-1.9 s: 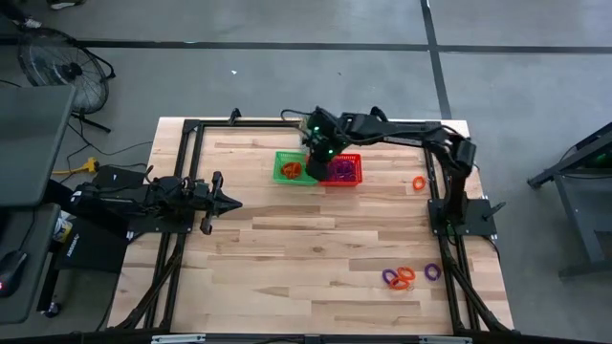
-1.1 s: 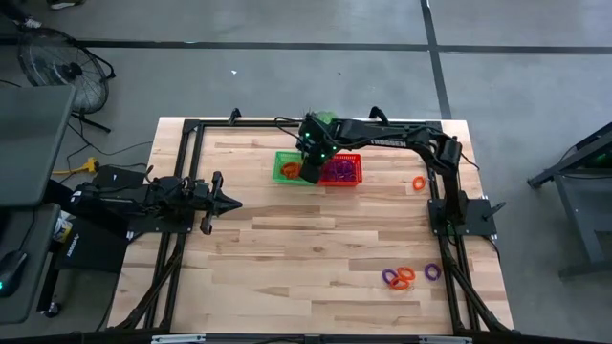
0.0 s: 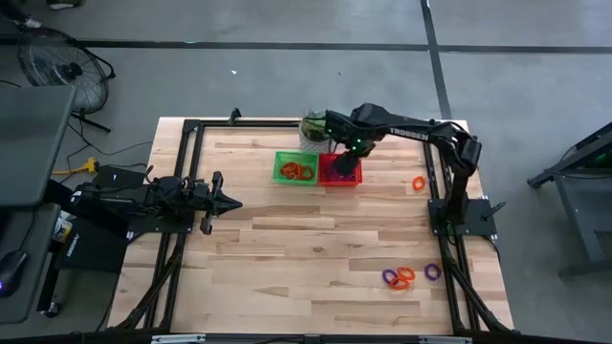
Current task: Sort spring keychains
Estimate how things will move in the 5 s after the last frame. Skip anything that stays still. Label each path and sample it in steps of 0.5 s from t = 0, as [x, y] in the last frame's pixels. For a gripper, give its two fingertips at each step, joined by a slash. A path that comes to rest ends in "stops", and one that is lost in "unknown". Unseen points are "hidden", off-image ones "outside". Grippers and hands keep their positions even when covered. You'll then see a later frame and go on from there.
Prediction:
robot's right gripper: [355, 163]/[360, 156] [373, 175]/[380, 169] [398, 185]/[408, 184] [402, 182]/[412, 183] [412, 180]/[422, 182] [412, 184]/[421, 186] [409, 184]/[418, 185] [408, 185]/[416, 184] [407, 187]/[415, 186] [407, 187]/[412, 187] [408, 187]/[409, 187]

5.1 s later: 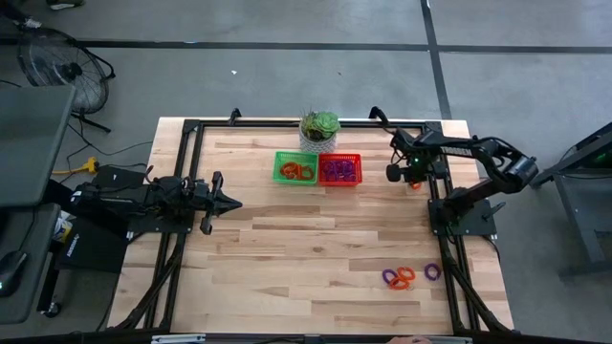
orange spring ring: [416, 183] [404, 177] hidden [335, 132] [313, 147] [301, 164] [302, 169] stops
robot's right gripper: [408, 187]/[409, 187] [400, 179]/[401, 179] [376, 156]/[376, 156] [348, 136]/[348, 136] [306, 157]/[306, 157] [302, 167]/[302, 166] [307, 168]/[308, 164] [309, 172]/[311, 165] [329, 189]/[330, 181] [345, 221]/[344, 212] [355, 245]/[356, 236]

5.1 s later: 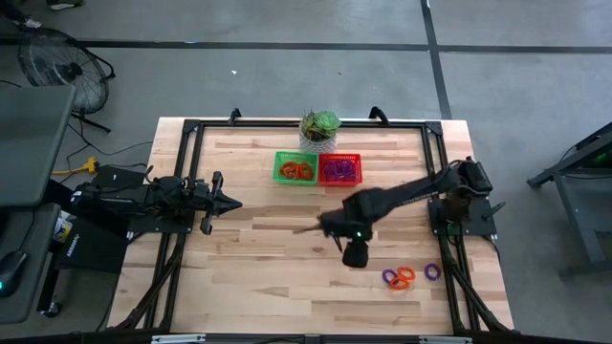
robot's right gripper: [360, 250]/[361, 242] [380, 264]/[385, 258] [398, 265]/[405, 261] [396, 268]/[404, 266] [398, 273]/[406, 271] [395, 272]/[403, 271] [395, 270]/[400, 269] [396, 267]/[396, 267] [393, 263]/[394, 263] [375, 250]/[375, 250] [358, 231]/[358, 231]

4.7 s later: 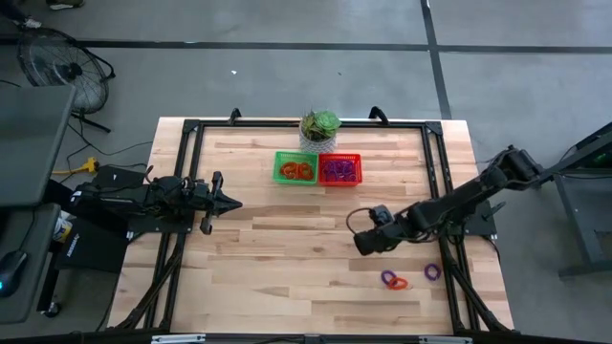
orange spring ring: hidden hidden hidden [308, 174] [292, 170] [290, 170] [292, 169] [295, 168] [299, 167] stops
robot's right gripper: [367, 242]/[367, 242] [353, 224]/[354, 224] [348, 199]/[348, 198] [332, 182]/[332, 181] [307, 171]/[307, 170] [304, 166]/[304, 165] [303, 168]/[305, 161] [308, 180]/[312, 170] [334, 206]/[338, 197] [369, 236]/[374, 228] [395, 265]/[399, 256]

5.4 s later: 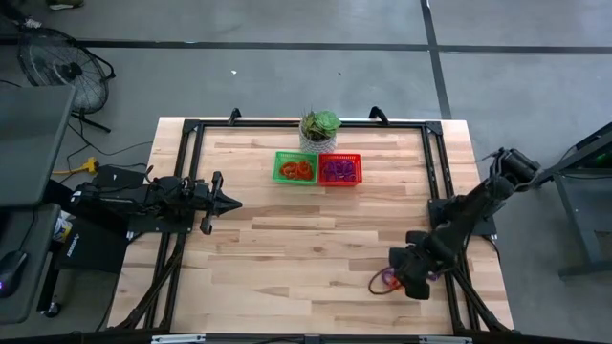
orange spring ring: [398, 284] [398, 284] [398, 284] [398, 284] [398, 284] hidden hidden [361, 255] [319, 212] [295, 183] [290, 173]
robot's right gripper: [409, 277]/[409, 266] [404, 276]/[403, 265] [403, 279]/[401, 269] [401, 283]/[399, 273] [399, 284]/[397, 275] [400, 283]/[400, 282] [405, 286]/[405, 286] [363, 257]/[363, 256] [317, 208]/[318, 207] [299, 177]/[300, 177] [306, 164]/[306, 164]

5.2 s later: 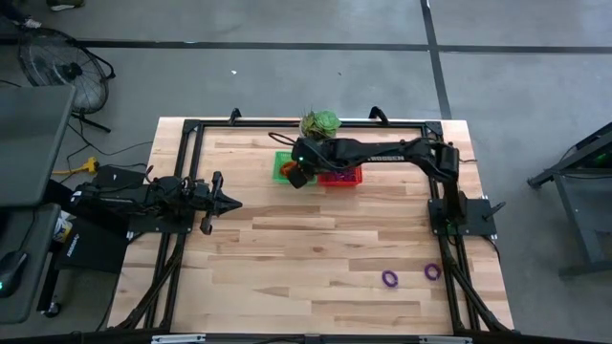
robot's right gripper: [304, 166]/[304, 165] [303, 164]/[304, 164] [301, 168]/[307, 164] [310, 182]/[316, 176] [341, 197]/[346, 190] [374, 243]/[379, 236] [393, 266]/[397, 258] [393, 281]/[396, 272] [391, 279]/[394, 271] [391, 275]/[392, 272] [388, 270]/[388, 270]

